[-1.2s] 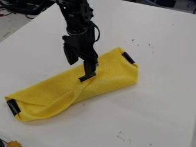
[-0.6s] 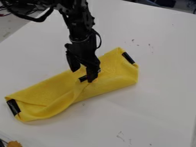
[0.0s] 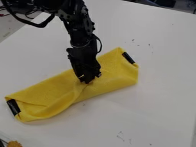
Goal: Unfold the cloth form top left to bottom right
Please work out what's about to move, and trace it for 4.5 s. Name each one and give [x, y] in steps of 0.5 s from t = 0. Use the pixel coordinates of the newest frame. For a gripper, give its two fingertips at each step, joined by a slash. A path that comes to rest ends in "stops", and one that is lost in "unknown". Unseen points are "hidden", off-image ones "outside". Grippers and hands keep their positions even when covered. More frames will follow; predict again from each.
yellow cloth with black tape: [75, 85] [75, 86] [76, 89] [77, 95] [79, 98] [83, 103] [87, 108] [87, 110] [88, 114] [89, 117]
black robot gripper: [80, 77]/[88, 83] [83, 81]/[86, 83] [89, 90]/[92, 91] [91, 115]/[94, 117] [96, 122]/[99, 124] [99, 128]/[103, 131] [102, 134]/[105, 137] outside outside outside

